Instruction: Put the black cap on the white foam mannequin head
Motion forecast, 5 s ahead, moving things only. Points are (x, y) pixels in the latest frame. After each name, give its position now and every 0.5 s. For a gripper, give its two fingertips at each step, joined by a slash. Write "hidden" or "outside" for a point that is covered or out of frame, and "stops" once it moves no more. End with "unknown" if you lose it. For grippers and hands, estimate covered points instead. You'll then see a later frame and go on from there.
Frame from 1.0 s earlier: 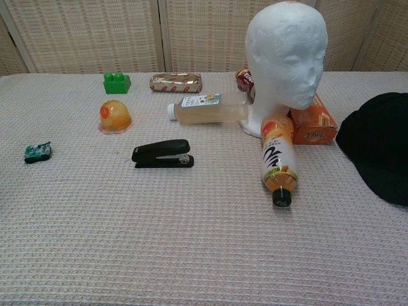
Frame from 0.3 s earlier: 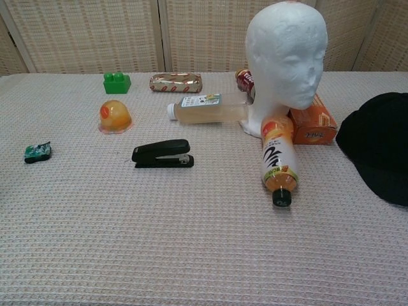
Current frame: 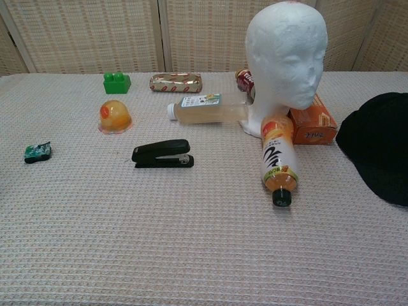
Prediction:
black baseball cap: (391, 147) (391, 147) (391, 147) (391, 146) (390, 143) (391, 132) (399, 108) (403, 85) (391, 41) (339, 8) (281, 7)

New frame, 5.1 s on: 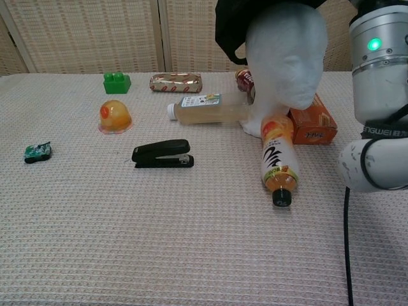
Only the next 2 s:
black baseball cap: (269, 6) (281, 17) (290, 30) (296, 41) (296, 41)
black two-finger robot gripper: outside (321, 12)/(319, 26) (334, 20)/(328, 54) (356, 0)/(344, 65) (392, 0)/(377, 68)

